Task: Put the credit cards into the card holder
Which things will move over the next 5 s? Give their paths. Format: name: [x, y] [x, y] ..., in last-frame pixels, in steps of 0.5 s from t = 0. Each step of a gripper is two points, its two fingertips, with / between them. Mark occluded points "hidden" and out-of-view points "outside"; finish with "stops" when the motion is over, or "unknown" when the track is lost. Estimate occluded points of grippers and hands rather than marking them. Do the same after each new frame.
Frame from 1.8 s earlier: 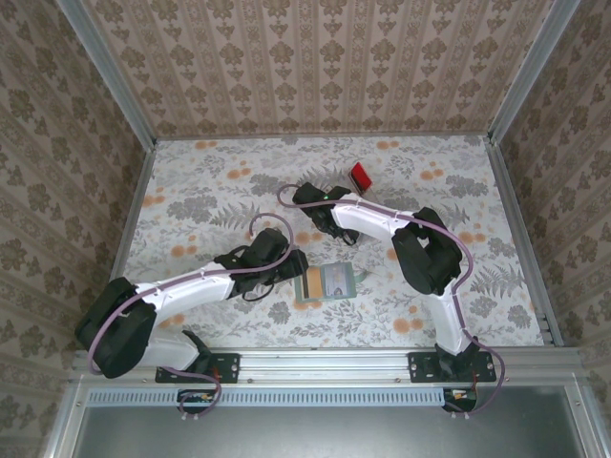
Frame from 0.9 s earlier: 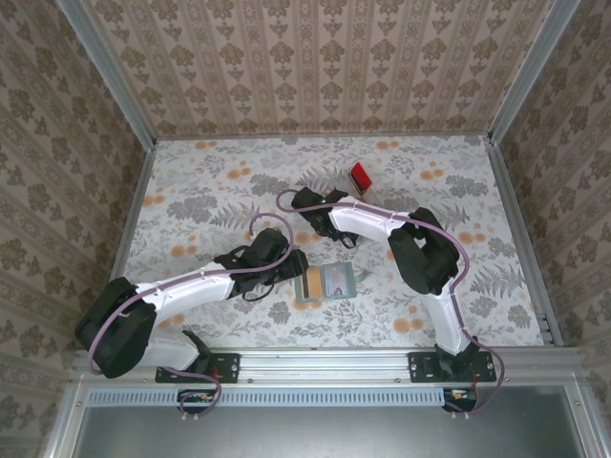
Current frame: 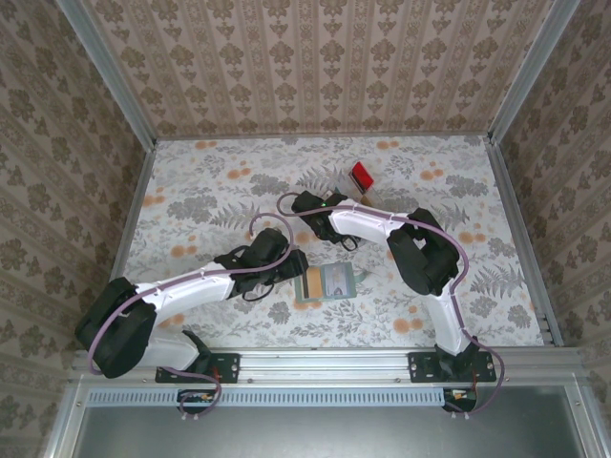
clear plastic tray of cards: [356, 205] [357, 204] [357, 204] [357, 204] [357, 204] [359, 203] [360, 202] [361, 202] [362, 201] [373, 196] [373, 196]
robot's right gripper: [355, 221]/[359, 218] [357, 221]/[361, 216] [359, 218]/[363, 215] [360, 217]/[361, 217] [355, 222]/[362, 216] [357, 226]/[365, 217] [360, 224]/[367, 217] [362, 220]/[368, 213] [365, 217]/[368, 213] stops

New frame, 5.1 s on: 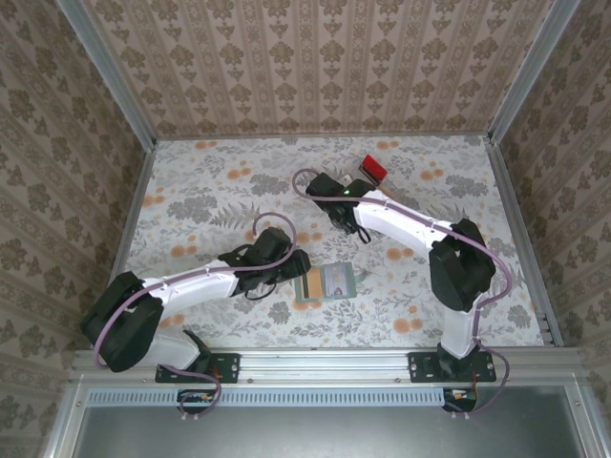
black credit card: hidden [357, 230] [326, 238] [322, 230] [321, 228] [329, 238] [347, 264] [351, 275] [346, 275] stops
robot's left gripper: [284, 270]/[304, 263] [287, 259]/[308, 250] [305, 238]/[319, 227] [312, 231]/[316, 227] [314, 222]/[315, 222] [296, 247]/[311, 232] [286, 282]/[308, 275] [286, 280]/[307, 273] [290, 282]/[308, 277] stops
robot's right gripper: [367, 211]/[367, 211] [360, 221]/[360, 221] [333, 233]/[334, 233] [330, 228]/[330, 228] [326, 222]/[331, 227] [345, 233]/[345, 233] [357, 261]/[358, 261] [354, 270]/[354, 270] [349, 271]/[349, 271] [345, 266]/[345, 266] [354, 270]/[354, 270]

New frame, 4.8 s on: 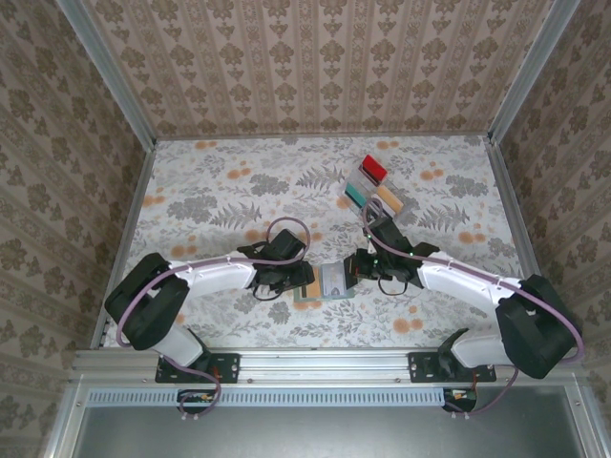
black credit card: [350, 272] [345, 270] [339, 267] [338, 265] [338, 263] [336, 265] [329, 272] [323, 278] [323, 278] [319, 278] [310, 280]
robot's left gripper: [292, 283]/[308, 278] [292, 283]/[308, 278] [292, 283]/[308, 278] [283, 275]/[303, 269] [278, 274]/[298, 267] [281, 280]/[298, 274] [286, 283]/[298, 279] stops
robot's right gripper: [353, 268]/[353, 268] [351, 270]/[351, 270] [344, 263]/[344, 263] [333, 265]/[333, 265] [344, 263]/[344, 263] [333, 266]/[333, 266] [328, 277]/[328, 277] [327, 275]/[327, 275] [327, 271]/[327, 271] [322, 275]/[322, 275] [312, 278]/[312, 278]

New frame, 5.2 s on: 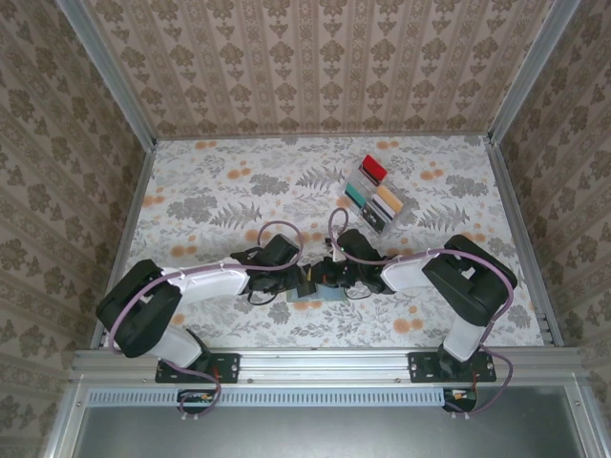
robot's left gripper: [287, 282]/[297, 279] [288, 282]/[297, 279] [290, 283]/[299, 280] [296, 287]/[304, 283] [295, 287]/[303, 282] [295, 287]/[303, 283] [289, 287]/[299, 282] [283, 271]/[297, 265] [281, 268]/[294, 262] stops
robot's right gripper: [309, 278]/[310, 278] [314, 283]/[321, 285] [323, 287]/[326, 288] [316, 285]/[321, 287] [319, 285]/[325, 287] [315, 290]/[318, 290] [318, 273]/[324, 274] [386, 192]/[411, 197] [399, 187]/[412, 188] [399, 188]/[407, 189] [398, 189]/[406, 189]

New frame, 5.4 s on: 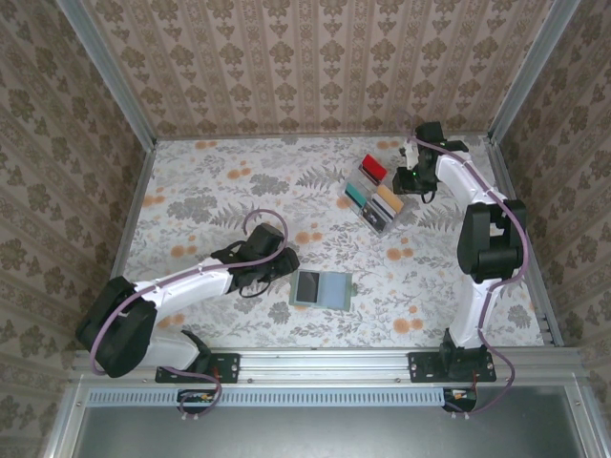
clear plastic tray of cards: [373, 196] [373, 196] [368, 197] [359, 200] [345, 205] [334, 210] stops
white credit card with black stripe: [379, 211] [379, 211] [371, 213] [360, 216] [346, 222] [334, 227] [334, 227] hidden hidden hidden hidden
robot's right gripper: [397, 191]/[406, 191] [398, 191]/[405, 191] [396, 194]/[400, 194] [376, 204]/[380, 203] [353, 214]/[359, 212] [347, 200]/[357, 197] [327, 224]/[337, 218] [332, 223]/[342, 217] stops

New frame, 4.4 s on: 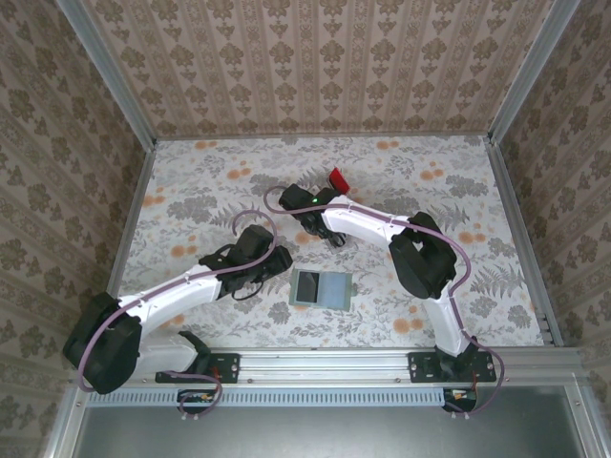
clear plastic tray of cards: [333, 210] [335, 209] [337, 208] [338, 207] [341, 205] [343, 204] [346, 203] [349, 201] stops
white credit card with black stripe: hidden hidden hidden hidden hidden hidden hidden [347, 216] [339, 221] [326, 229] [318, 233]
robot's left gripper: [273, 265]/[286, 259] [272, 267]/[285, 260] [271, 267]/[285, 260] [271, 267]/[285, 260] [271, 267]/[285, 260] [272, 267]/[286, 260] [273, 268]/[286, 262] [273, 269]/[286, 262] [277, 261]/[292, 254] [296, 243]/[309, 234] [309, 234]/[315, 229]
robot's right gripper: [336, 220]/[343, 214] [336, 223]/[343, 216] [340, 220]/[346, 214] [341, 218]/[348, 212] [345, 217]/[350, 211] [349, 211]/[353, 208] [353, 210]/[353, 209] [354, 208]/[354, 208] [359, 202]/[359, 202] [338, 231]/[338, 231] [329, 226]/[329, 226]

